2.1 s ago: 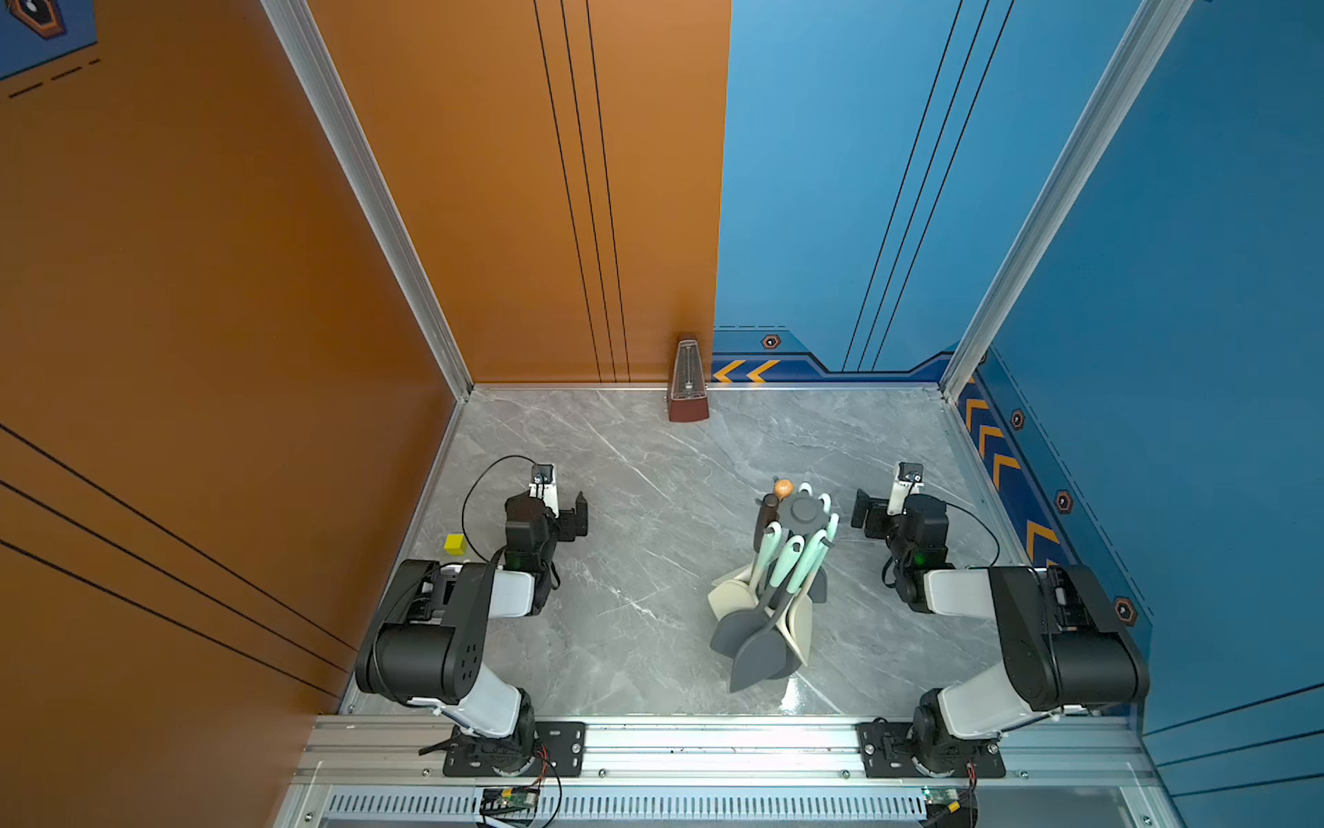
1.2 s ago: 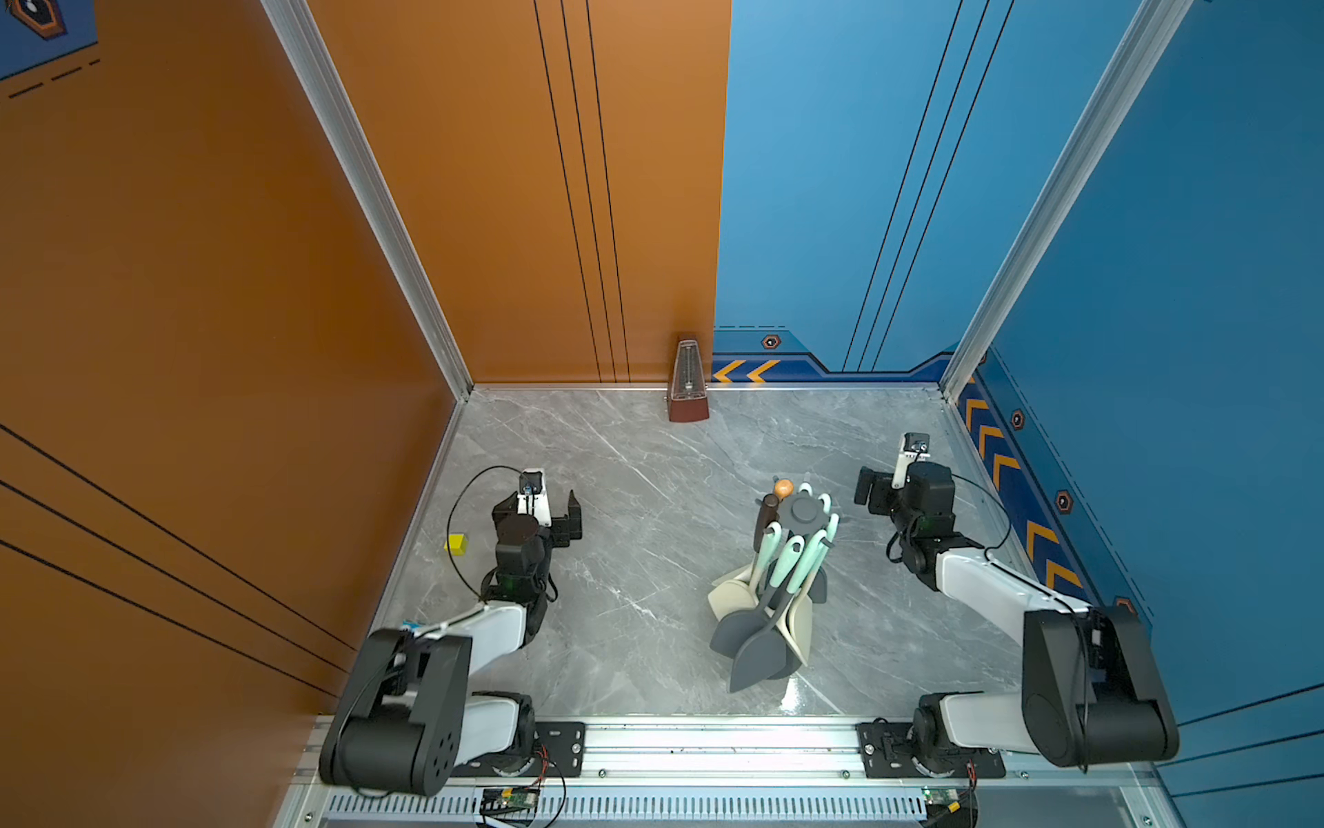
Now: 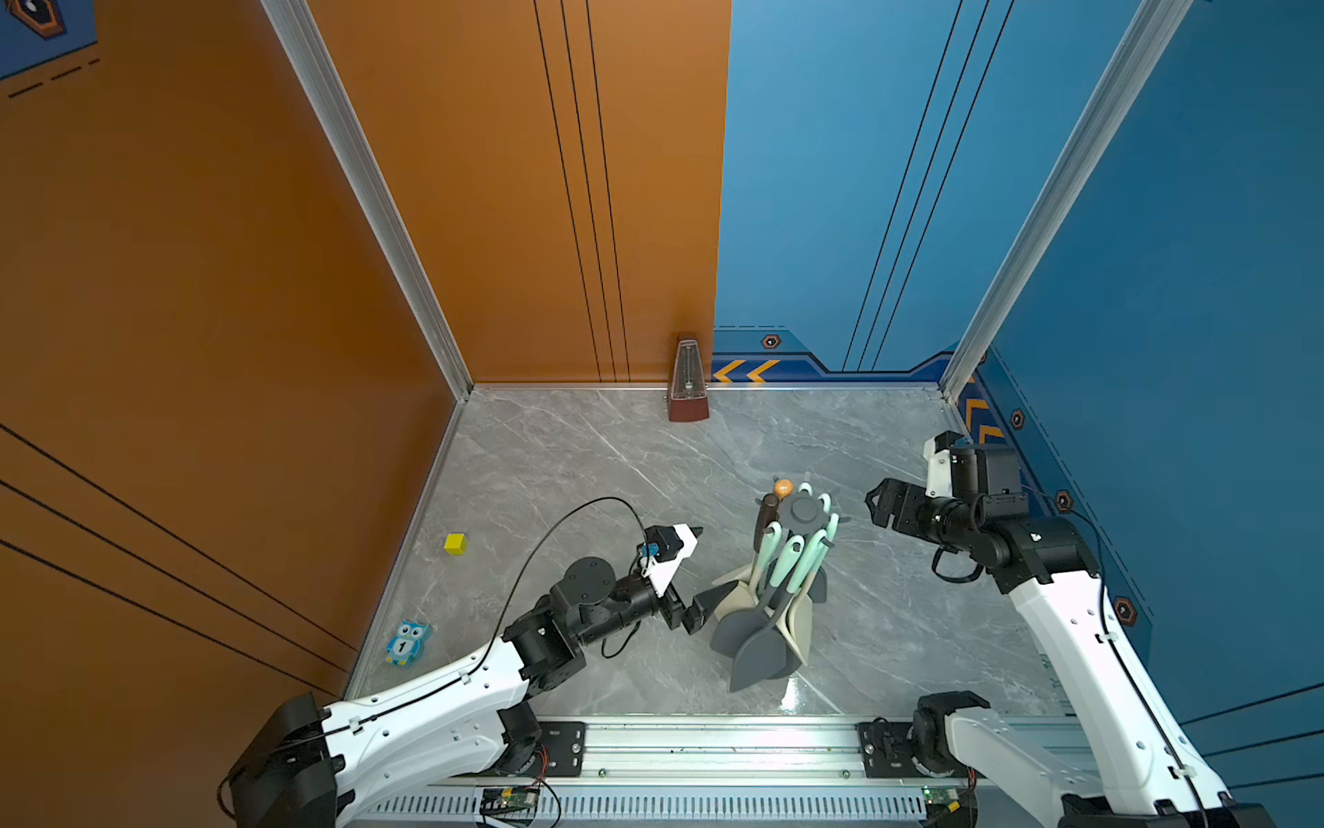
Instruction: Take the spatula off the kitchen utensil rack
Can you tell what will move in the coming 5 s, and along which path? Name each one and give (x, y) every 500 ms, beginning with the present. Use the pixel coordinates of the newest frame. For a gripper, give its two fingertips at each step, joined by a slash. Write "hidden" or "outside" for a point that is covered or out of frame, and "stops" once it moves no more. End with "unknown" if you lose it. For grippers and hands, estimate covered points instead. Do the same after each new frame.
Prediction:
grey utensil rack with hanging utensils: (776, 586) (776, 586) (776, 586) (776, 586) (776, 584) (776, 582) (776, 580) (764, 566) (745, 546) (734, 533) (730, 523)
cream spatula with mint handle: (805, 596) (805, 596) (805, 596) (805, 596) (803, 595) (801, 593) (799, 592) (787, 577) (771, 554) (761, 538) (757, 528)
grey spatula with mint handle: (774, 625) (774, 625) (774, 625) (774, 625) (771, 621) (768, 617) (765, 613) (760, 602) (747, 583) (739, 570) (739, 561)
robot's left gripper: (704, 533)/(736, 583) (732, 538)/(761, 591) (743, 537)/(765, 578) (752, 540)/(769, 572) (760, 539)/(772, 562) (766, 539)/(776, 558) (770, 541)/(776, 551) (758, 533)/(764, 542) (733, 516)/(740, 525) (716, 505)/(723, 514) (717, 499)/(725, 507)
robot's right gripper: (868, 498)/(919, 513) (860, 504)/(903, 514) (845, 528)/(877, 523) (828, 552)/(851, 536) (827, 562)/(843, 545) (812, 564)/(823, 549) (797, 557)/(802, 550) (781, 540)/(786, 534) (756, 517)/(760, 511) (736, 501)/(741, 495) (742, 490)/(747, 485)

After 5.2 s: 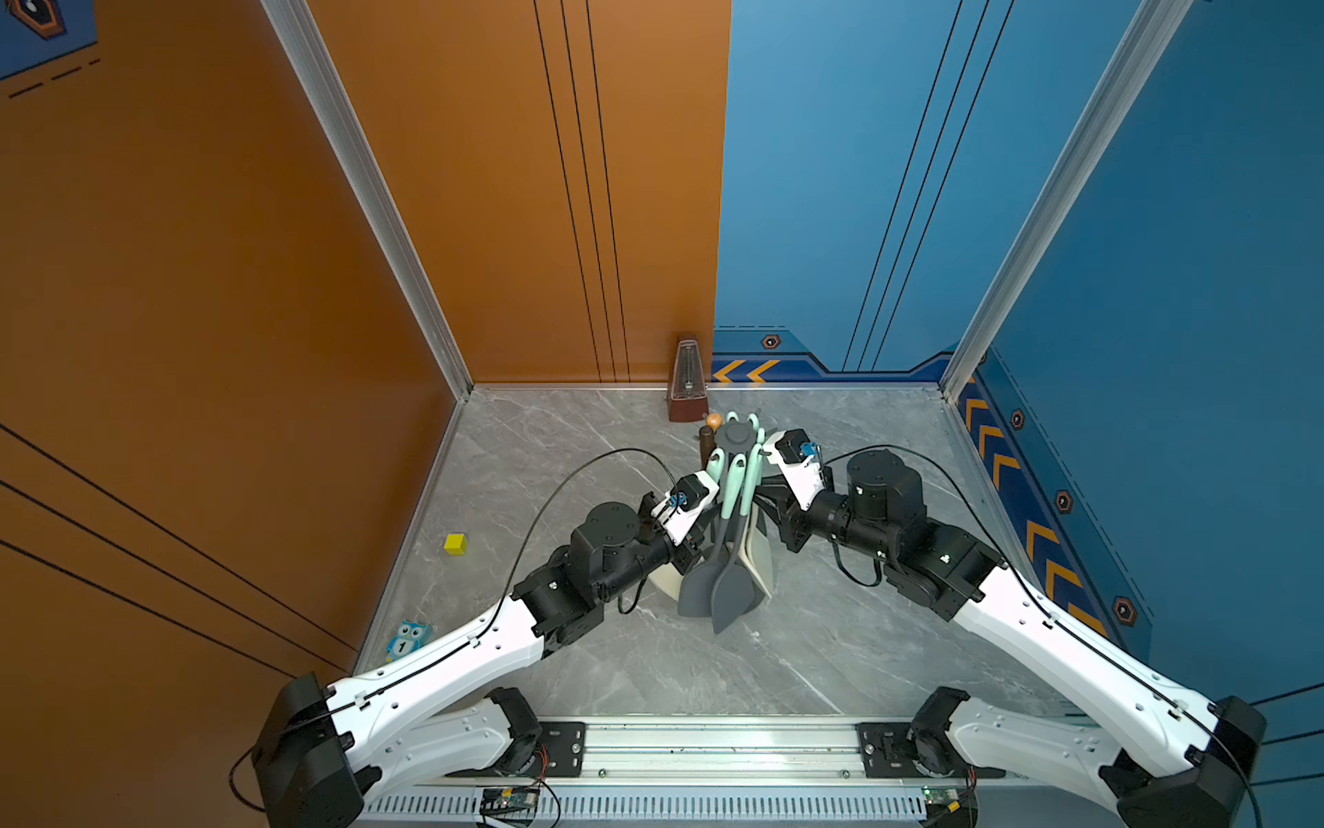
cream spatula with mint handle: (755, 524) (778, 509) (799, 515) (794, 511) (786, 503) (780, 493) (805, 476) (837, 456) (879, 445) (907, 435) (913, 418)
grey spatula with mint handle: (739, 557) (749, 532) (755, 532) stops
robot's right gripper: (747, 488)/(752, 483) (766, 481)/(772, 476) (780, 484)/(785, 478) (777, 481)/(782, 476) (773, 478)/(783, 468) (777, 469)/(781, 465) (792, 467)/(797, 463) (838, 437)/(844, 435) (880, 418)/(886, 417) (916, 404)/(922, 405) (918, 370)/(923, 370)

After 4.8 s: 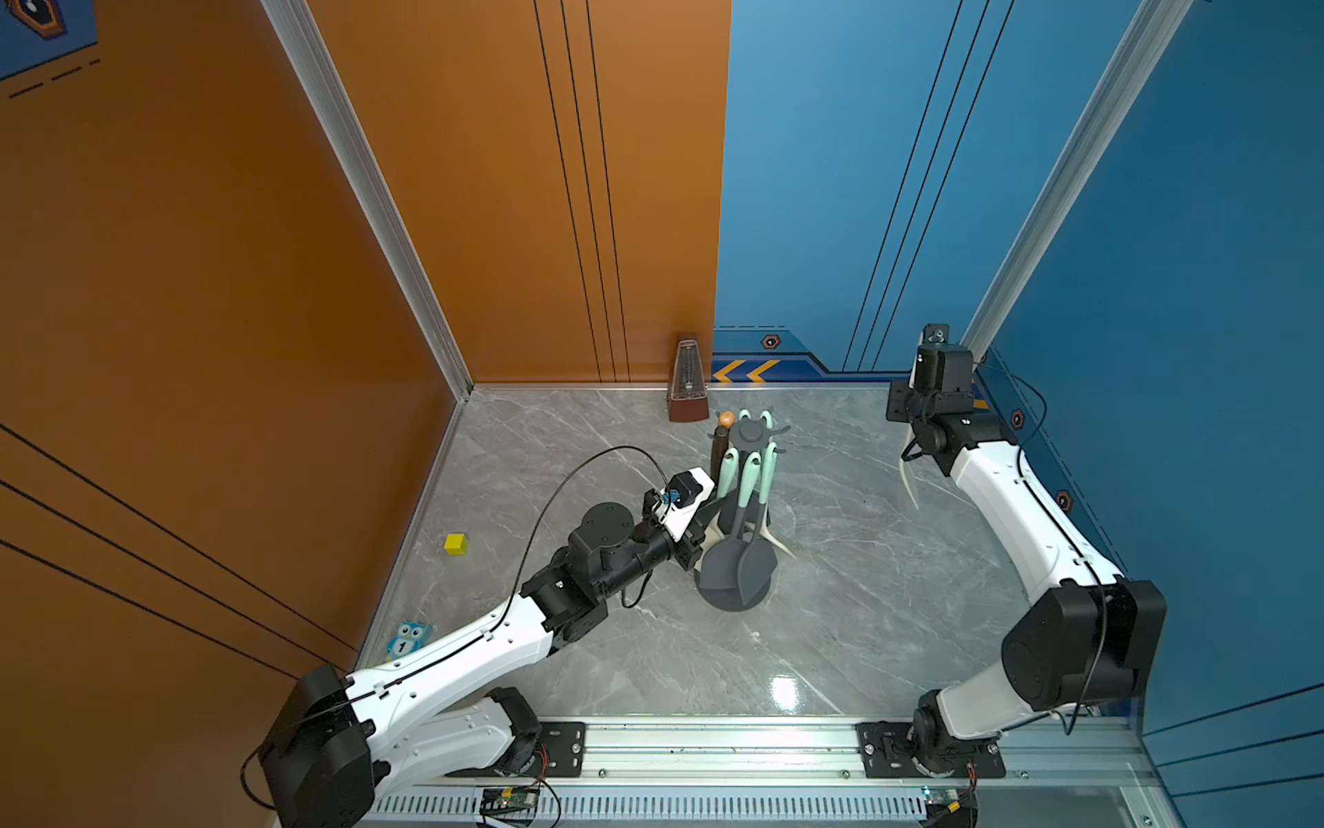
robot's right gripper: (915, 386)/(921, 386) (916, 370)/(922, 370) (909, 379)/(914, 379) (904, 379)/(909, 379) (905, 419)/(906, 419) (892, 432)/(902, 434) (893, 439)/(904, 441) (893, 448)/(897, 448) (888, 457)/(901, 458) (883, 414)/(898, 414) (826, 448)/(840, 443)

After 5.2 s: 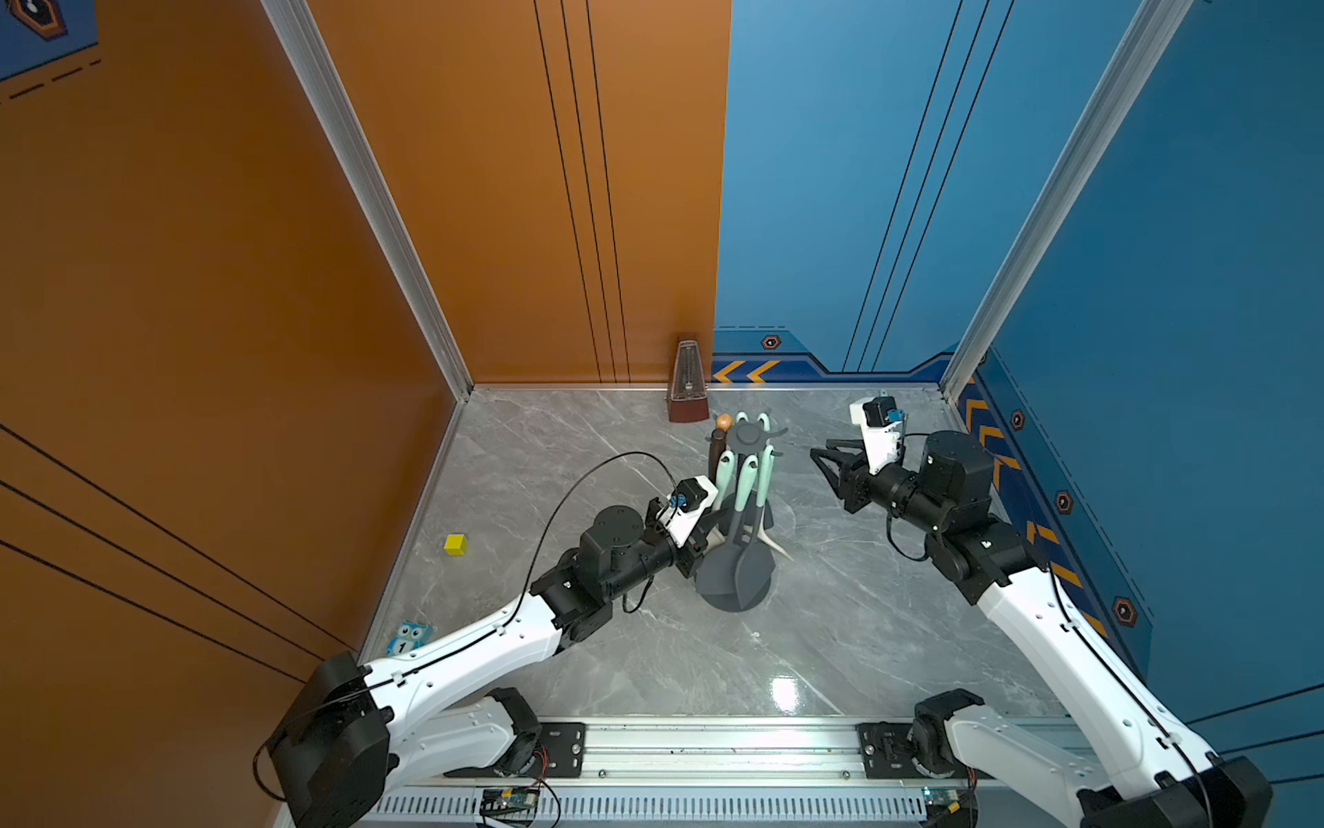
grey spatula with mint handle: (759, 528) (759, 528) (759, 528) (759, 528) (759, 528) (759, 528) (764, 530) (768, 531) (775, 533) (784, 534) (796, 529)
robot's right gripper: (813, 451)/(827, 443) (802, 478)/(816, 465) (793, 493)/(807, 477) (776, 502)/(790, 485) (766, 498)/(779, 481) (757, 498)/(767, 484) (759, 493)/(764, 487) (763, 492)/(768, 487) (770, 494)/(775, 488) (784, 496)/(788, 491) (794, 494)/(799, 488)

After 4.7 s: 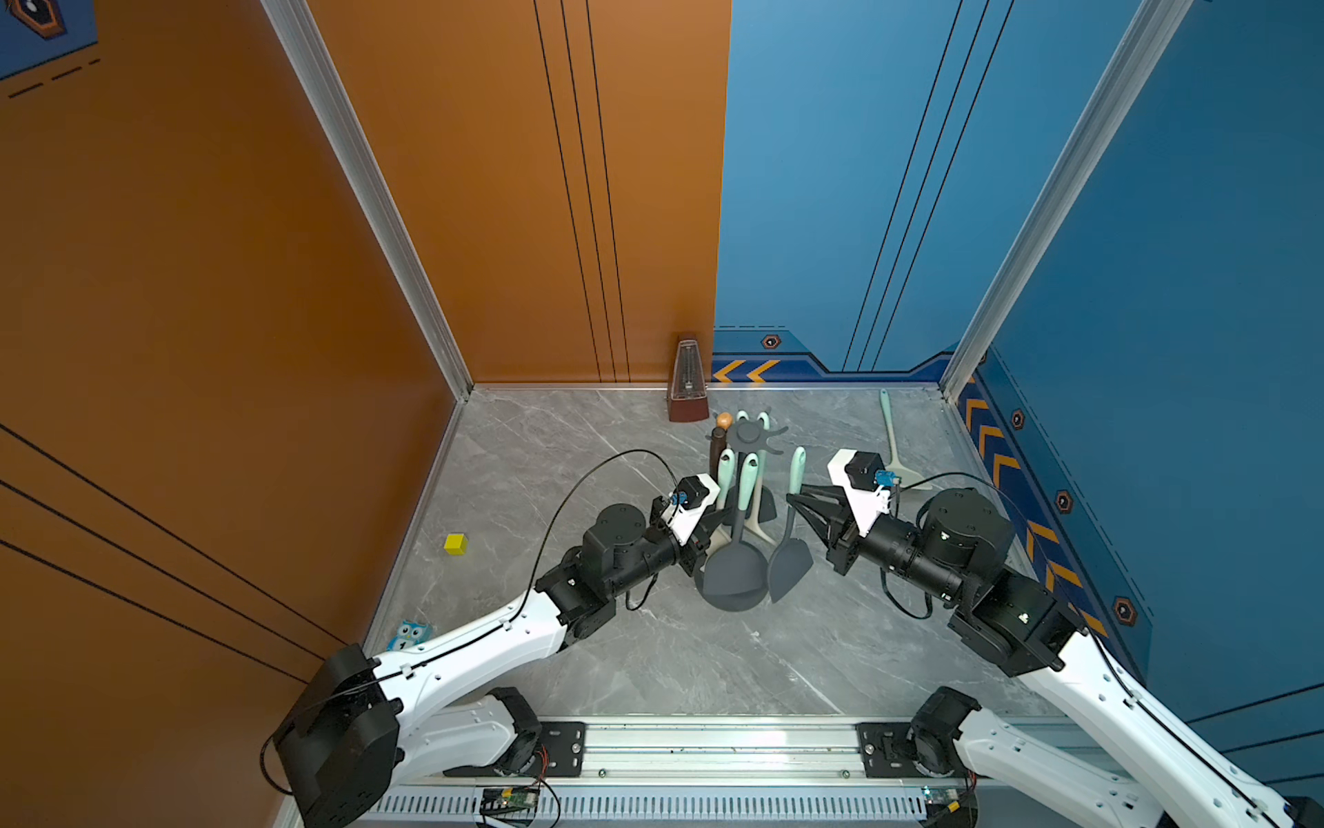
grey spatula with mint handle: (790, 532) (802, 526) (820, 515) (833, 505) (842, 493) (853, 473) (858, 454) (854, 446) stops
robot's right gripper: (789, 495)/(794, 489) (802, 489)/(807, 484) (817, 472)/(823, 468) (835, 462)/(841, 459) (844, 445)/(850, 444) (855, 421)/(862, 420) (858, 399)/(864, 399) (846, 394)/(852, 393) stops

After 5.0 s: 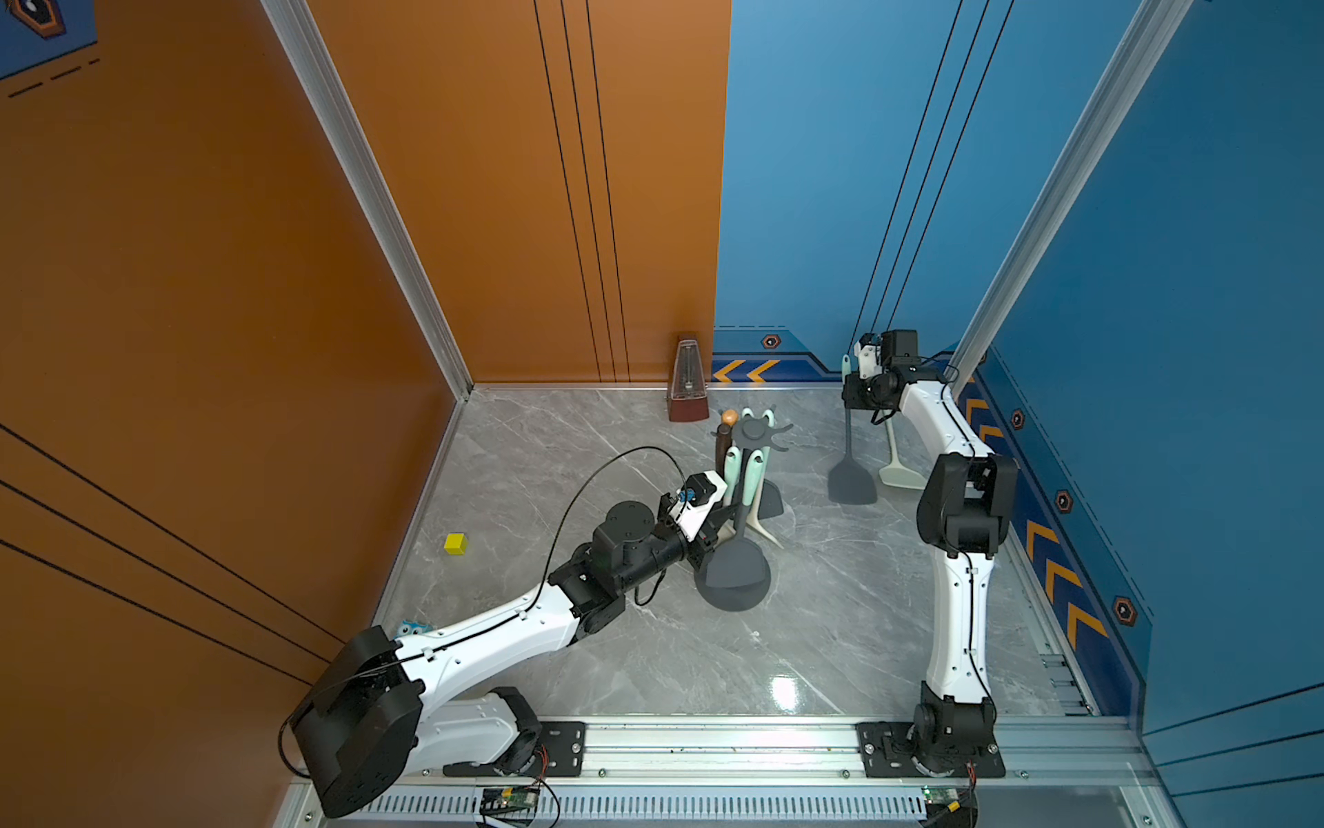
robot's right gripper: (845, 394)/(850, 394) (844, 400)/(849, 401) (841, 407)/(845, 408) (840, 416)/(845, 418) (840, 416)/(844, 418) (844, 401)/(857, 405) (846, 372)/(858, 374) (795, 410)/(807, 405) (807, 415)/(821, 406) (801, 456)/(814, 444) (782, 472)/(795, 459)

